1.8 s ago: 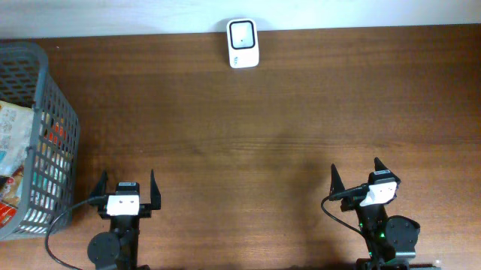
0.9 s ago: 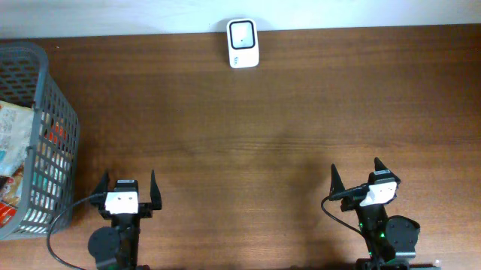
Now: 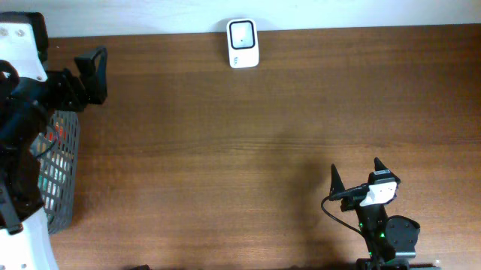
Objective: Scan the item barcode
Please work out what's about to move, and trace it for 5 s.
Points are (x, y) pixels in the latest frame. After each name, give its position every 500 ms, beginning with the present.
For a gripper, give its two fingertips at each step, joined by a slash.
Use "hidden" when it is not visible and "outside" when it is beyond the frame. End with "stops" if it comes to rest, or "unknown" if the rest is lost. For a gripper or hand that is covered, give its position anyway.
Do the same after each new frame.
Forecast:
small teal tissue pack: (45, 178) (45, 178) (45, 178) (45, 178) hidden (251, 127) (219, 100) (210, 93) stops
orange spaghetti packet: (24, 180) (24, 180) (24, 180) (24, 180) (24, 180) (24, 180) (24, 180) (24, 180) (23, 179) (20, 172) (19, 168)
robot's left gripper: (42, 46)/(100, 47) outside (20, 171)/(39, 160) (36, 171)/(36, 171) (109, 34)/(109, 34) (272, 127)/(292, 130) (122, 30)/(160, 23) outside (23, 173)/(49, 156) (21, 167)/(43, 157) (27, 160)/(27, 160)

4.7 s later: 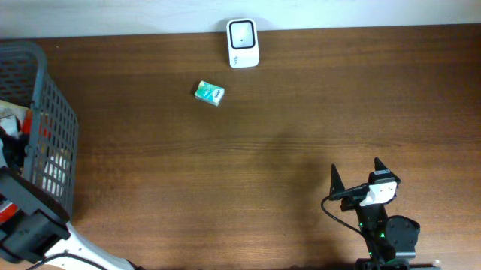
orange spaghetti packet: (18, 170) (20, 167) (23, 165) (21, 165) (9, 126) (85, 80) (206, 134) (231, 149) stops
robot's left gripper: (31, 161)/(31, 161) outside (21, 153)/(47, 146) (43, 151)/(48, 150) (9, 119)/(10, 118) (33, 31)/(34, 31) (236, 122)/(237, 123) (93, 37)/(144, 39) outside/(18, 114) (9, 159)/(48, 152) (28, 155)/(28, 155)

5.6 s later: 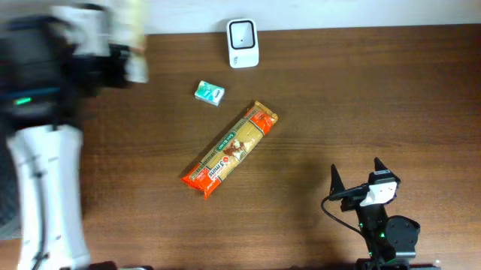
pale yellow pouch: (129, 38) (180, 123) (180, 132) (176, 135) stops
white tube with gold cap: hidden (54, 180) (54, 180) (54, 180) (54, 180) (53, 186) hidden (21, 73) (247, 113) (298, 149) (298, 149)
robot's left gripper: (128, 47)/(128, 47) (209, 109)/(209, 109) (194, 134)/(211, 104) outside (15, 158)/(43, 137) (54, 172)/(75, 157) (24, 157)/(27, 155) outside (261, 90)/(264, 90) (291, 120)/(324, 132) (47, 51)/(98, 33)

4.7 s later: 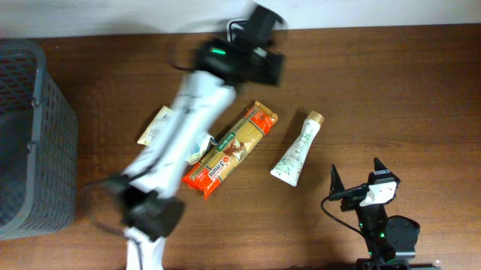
white tube with gold cap: (298, 149) (298, 149) (298, 149) (298, 149) (300, 150) (306, 150) (312, 149) (286, 154) (294, 155) (300, 145) (297, 121)
robot's left gripper: (234, 55)/(276, 61) (32, 56)/(83, 35) stops
robot's right gripper: (334, 165)/(373, 159) (334, 165)/(373, 159) (329, 173)/(366, 162) (325, 143)/(358, 142) (265, 152)/(287, 153) (285, 163)/(306, 160) (313, 169)/(313, 169) (293, 170)/(295, 171) (298, 145)/(317, 146) (299, 159)/(299, 159) (307, 132)/(307, 131)

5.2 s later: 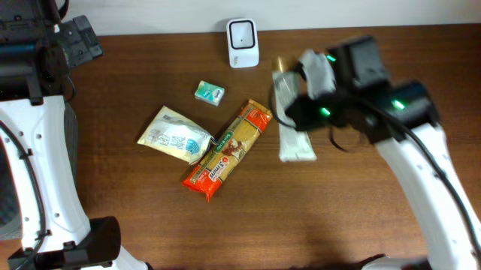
small teal tissue pack: (210, 93) (210, 93) (210, 93) (210, 93) (210, 93) (210, 93) (210, 93) (207, 92) (194, 88) (180, 84) (177, 83)
orange spaghetti packet: (228, 149) (228, 149) (228, 149) (228, 149) (228, 149) (228, 149) (227, 149) (224, 148) (241, 147) (257, 147) (261, 148)
white tube with gold cap: (291, 111) (248, 24) (257, 32) (369, 65) (395, 147) (396, 166) stops
robot's right gripper: (290, 113)/(291, 112) (251, 26)/(252, 25) (259, 34)/(259, 34) (345, 34)/(346, 34) (382, 147)/(391, 152) (245, 112)/(267, 118) (222, 166)/(235, 169) (219, 158)/(220, 158) (273, 152)/(288, 151) (242, 164)/(260, 149) (254, 156)/(254, 156)

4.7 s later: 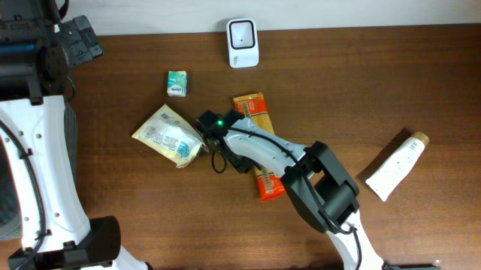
orange spaghetti packet: (260, 147) (261, 149) (263, 151) (265, 151) (271, 153) (270, 154) (268, 156) (265, 148) (276, 97) (272, 43) (261, 38)
robot's right gripper: (254, 162)/(266, 150) (238, 149)/(239, 149) (258, 155)/(274, 153) (270, 163)/(273, 163) (281, 163)/(281, 162) (250, 182)/(276, 168) (270, 172)/(296, 161) (271, 181)/(275, 180) (274, 127)/(276, 126) (273, 54)/(275, 52) (283, 52)/(284, 51)

